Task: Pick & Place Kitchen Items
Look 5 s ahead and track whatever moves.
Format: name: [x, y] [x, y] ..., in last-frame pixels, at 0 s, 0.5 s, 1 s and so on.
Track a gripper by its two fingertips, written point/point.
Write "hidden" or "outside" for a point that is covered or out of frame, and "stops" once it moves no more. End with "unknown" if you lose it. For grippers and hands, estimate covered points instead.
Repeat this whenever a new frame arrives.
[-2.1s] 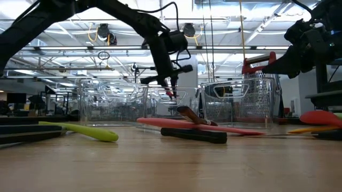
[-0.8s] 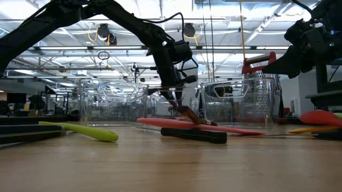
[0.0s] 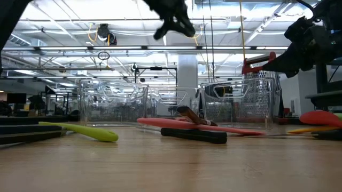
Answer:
robot's left gripper: [193, 35]/[195, 32] [200, 9]/[202, 5] [208, 21]/[210, 16] [188, 23]/[190, 18] [143, 19]/[143, 14] [113, 12]/[111, 6] [84, 32]/[81, 27] [75, 46]/[73, 42] [74, 60]/[72, 57] [67, 63]/[64, 59] [67, 63]/[64, 59]
robot's right gripper: [263, 68]/[263, 68] [265, 66]/[265, 66] [265, 65]/[265, 66] [262, 58]/[262, 58] [259, 53]/[259, 53] [259, 52]/[259, 52] [260, 54]/[260, 54] [262, 52]/[262, 52] [266, 41]/[266, 41] [285, 20]/[285, 21] [286, 19]/[286, 20]

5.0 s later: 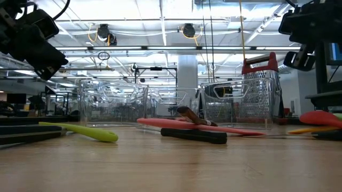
robot's right gripper: [286, 19]/[286, 20] [276, 26]/[276, 26] [282, 27]/[282, 27] [334, 43]/[333, 44] outside outside outside outside outside outside outside

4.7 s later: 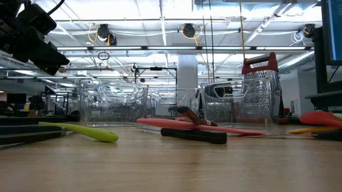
teal spatula: hidden hidden hidden hidden hidden hidden hidden [312, 16] hidden [206, 1] [204, 11]
dark-handled steel knife: [305, 135] [305, 135] [305, 135] [305, 135] [306, 136] [311, 137] stops
robot's left gripper: [68, 63]/[65, 60] [68, 63]/[65, 61] [68, 63]/[65, 61] [68, 63]/[65, 61] [68, 63]/[65, 61] [68, 63]/[65, 61] [68, 63]/[65, 61] [68, 63]/[65, 61] [68, 63]/[65, 61] [70, 59]/[67, 56] [78, 33]/[74, 29]
robot's right gripper: outside outside outside outside outside outside outside outside outside outside [204, 10]/[204, 10]

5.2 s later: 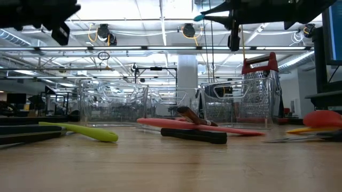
teal spatula: [203, 18] [188, 23] [173, 16] [169, 14] [169, 14] [169, 14] [169, 14] [168, 15] [168, 17] [168, 20] [167, 23]
robot's left gripper: [81, 6]/[78, 2] [96, 16]/[95, 12] [114, 1]/outside outside [148, 2]/outside [149, 5]/outside [158, 22]/[160, 9] [160, 30]/[163, 6] [182, 30]/[187, 6] [179, 22]/[180, 17] [178, 25]/[178, 24]
robot's right gripper: [202, 15]/[202, 15] [191, 19]/[191, 19] [175, 11]/[175, 11] [172, 10]/[172, 10] [172, 10]/[172, 10] [172, 10]/[172, 10] [172, 10]/[172, 10] [172, 10]/[171, 11] [171, 11]/[171, 12] [171, 12]/[171, 12] [172, 12]/[171, 19]

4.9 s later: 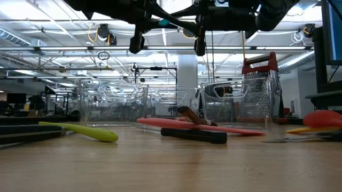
teal spatula: [168, 22] [163, 29] [155, 34] [163, 50] [167, 67] [170, 83] [173, 93] [174, 91] [176, 97] [176, 107] [176, 107]
robot's left gripper: [178, 24]/[178, 23] [173, 39]/[173, 38] [163, 41]/[163, 40] [168, 58]/[169, 58] [180, 77]/[181, 77] [180, 99]/[180, 99] [174, 102]/[174, 102] [175, 102]/[175, 102] [173, 103]/[176, 102] [171, 104]/[178, 101] [168, 76]/[178, 69]
robot's right gripper: [171, 14]/[171, 18] [172, 19]/[173, 30] [182, 18]/[183, 28] [208, 4]/[208, 10] outside/[237, 1] outside/[251, 1] [253, 2]/[253, 4] stops

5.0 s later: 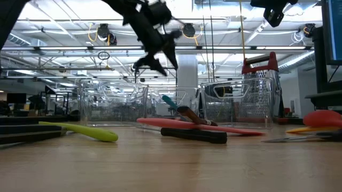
robot's left gripper: [168, 76]/[178, 69] [164, 35]/[171, 24] [167, 28]/[172, 14] [158, 28]/[161, 10] [134, 20]/outside [128, 21]/outside [129, 21]/outside [129, 21]/outside [129, 21]/outside [127, 24]/[127, 3] [127, 24]/[127, 3]
robot's right gripper: [253, 2]/[253, 4] [254, 4]/[254, 5] outside [291, 7]/[291, 7] [309, 42]/[308, 42] outside outside/[341, 96] outside/[318, 106] outside/[326, 99] outside/[334, 102] outside/[327, 101]

